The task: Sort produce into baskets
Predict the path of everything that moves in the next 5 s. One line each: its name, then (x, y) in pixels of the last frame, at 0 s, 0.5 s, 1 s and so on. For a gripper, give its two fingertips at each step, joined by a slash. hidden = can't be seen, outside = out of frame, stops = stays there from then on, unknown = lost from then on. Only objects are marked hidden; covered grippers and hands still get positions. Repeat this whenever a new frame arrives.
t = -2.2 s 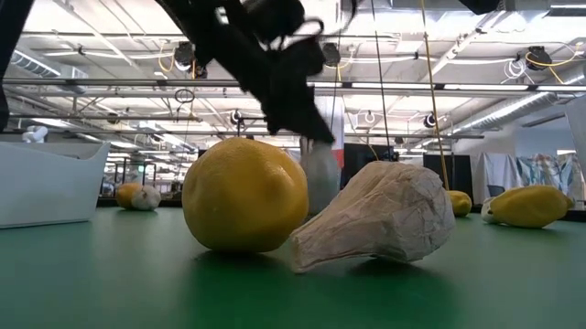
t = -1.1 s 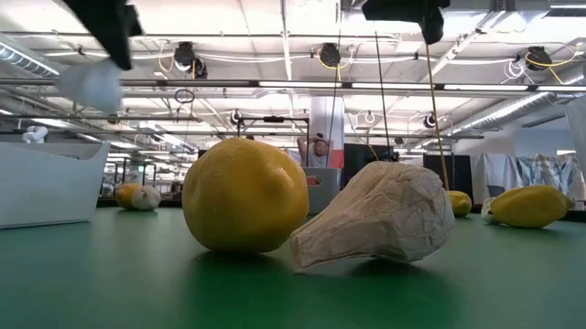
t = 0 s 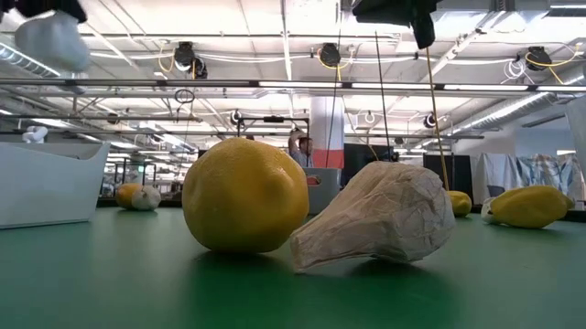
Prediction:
white garlic bulb: (52, 42) (26, 88) (33, 118) (41, 149) (44, 161) stops
off-white garlic bulb: (146, 198) (146, 198) (146, 198) (146, 198) (146, 198) (146, 198) (146, 198) (146, 198) (146, 198) (143, 196) (125, 140)
robot's left gripper: (83, 19)/(83, 18) (57, 62)/(57, 62) (55, 86)/(47, 76) (142, 76)/(145, 68) (180, 115)/(186, 111) (169, 155)/(177, 153) (163, 178)/(160, 183) (155, 192)/(147, 197) (153, 198)/(145, 205) (150, 198)/(147, 202) (155, 151)/(154, 140)
robot's right gripper: (352, 15)/(355, 20) (333, 21)/(335, 26) (332, 19)/(333, 24) (331, 14)/(332, 21) outside/(335, 5) outside outside outside/(346, 4) outside/(346, 5) stops

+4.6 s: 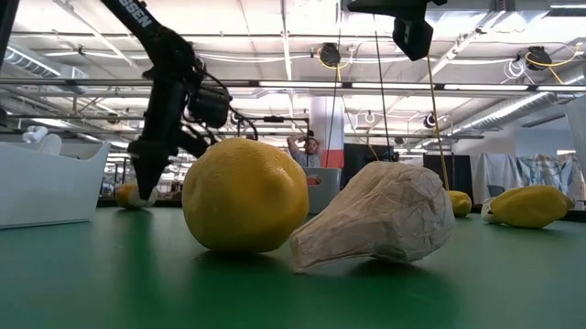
off-white garlic bulb: (143, 196) (120, 126) (66, 91) (24, 96) (11, 101) hidden hidden hidden hidden hidden hidden
robot's left gripper: (149, 195)/(146, 198) (150, 133)/(149, 118) (65, 97)/(53, 74) (30, 101)/(13, 82) (31, 111)/outside (116, 77)/(88, 28) outside outside outside (382, 79)/(417, 23) (392, 139)/(434, 100)
robot's right gripper: outside/(347, 7) (347, 0)/(347, 9) (347, 5)/(347, 12) (342, 12)/(343, 19) (342, 12)/(343, 19) (347, 1)/(347, 9) outside outside outside outside outside

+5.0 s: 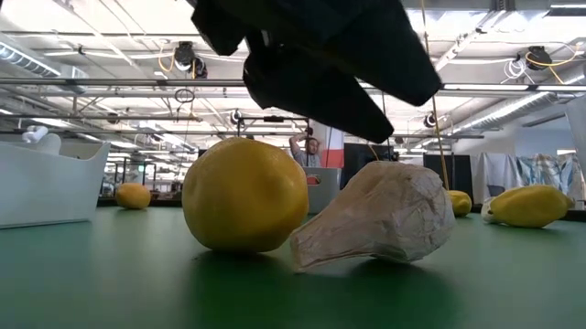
papery long-necked garlic bulb: (381, 218) (381, 218) (381, 218) (382, 217) (377, 199) (382, 110) (242, 40) (100, 46) (13, 108) hidden hidden
robot's left gripper: (392, 139)/(434, 100) (417, 96)/(453, 58) (409, 160)/(437, 158) (392, 210)/(413, 226) (397, 210)/(417, 219) (429, 124)/(452, 111) (239, 59)/(226, 53) (114, 54)/(101, 50) (15, 128)/outside outside (97, 100)/(89, 76)
robot's right gripper: outside outside outside outside outside outside outside outside outside outside (415, 60)/(417, 65)

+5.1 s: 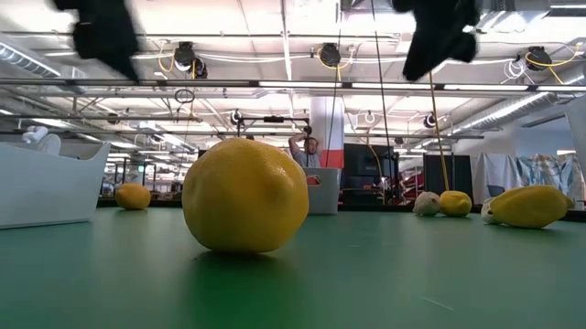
off-white garlic bulb: (427, 204) (427, 204) (427, 204) (427, 204) (427, 204) (427, 203) (410, 189) (345, 137) (289, 90) hidden hidden
robot's left gripper: (139, 86)/(141, 58) (221, 93)/(242, 74) (230, 99)/(245, 85) (232, 103)/(241, 91) (226, 109)/(236, 97) (226, 109)/(237, 97) (223, 111)/(234, 99) (181, 131)/(192, 126) (136, 132)/(137, 130) (112, 125)/(113, 117) (113, 122)/(113, 115)
robot's right gripper: (406, 77)/(408, 81) (393, 121)/(394, 120) (415, 141)/(424, 141) (410, 172)/(426, 171) (415, 202)/(427, 198) (424, 216)/(433, 211) (421, 205)/(426, 204) (347, 145)/(347, 153) (230, 56)/(236, 74) (62, 40)/(85, 63) outside

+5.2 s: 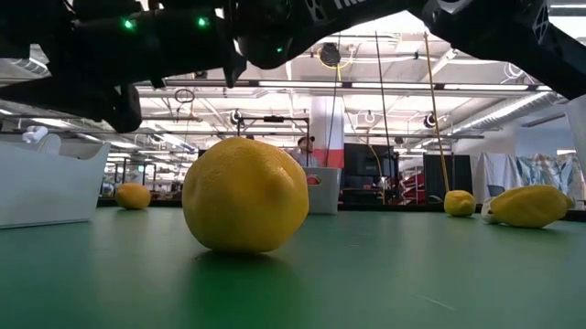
small white garlic bulb: (494, 210) (494, 210) (494, 210) (494, 210) (494, 210) (493, 210) (474, 196) (386, 126) (299, 56) (113, 27) (11, 41)
robot's left gripper: (113, 122)/(113, 115) (114, 122)/(114, 115) (117, 128)/(121, 117) (142, 114)/(155, 92) (194, 113)/(210, 87) (209, 130)/(225, 102) (208, 129)/(224, 101) (203, 131)/(218, 102) (150, 147)/(160, 126) (130, 150)/(127, 142) (131, 150)/(125, 148)
robot's right gripper: outside/(7, 85) (39, 20)/(96, 76) (330, 60)/(354, 77) (426, 163)/(454, 163) (462, 195)/(497, 197) (464, 203)/(498, 205) (472, 221)/(498, 220) (407, 198)/(416, 202) (292, 46)/(295, 59) outside/(125, 15) outside

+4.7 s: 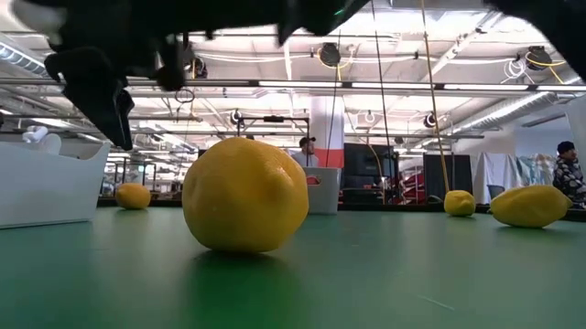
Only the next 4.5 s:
small white garlic bulb: (39, 16) (2, 49) hidden hidden hidden hidden hidden hidden hidden hidden
robot's left gripper: (130, 151)/(123, 146) (131, 150)/(126, 149) (131, 150)/(127, 149) (131, 150)/(127, 149) (157, 139)/(161, 126) (171, 131)/(177, 109) (165, 135)/(171, 114) (164, 137)/(170, 118) stops
robot's right gripper: outside/(56, 15) outside outside/(20, 67) (151, 64)/(176, 91) (313, 105)/(333, 116) (259, 129)/(293, 139) (261, 175)/(297, 178) (251, 178)/(289, 182) (254, 230)/(295, 228) (274, 206)/(299, 206)

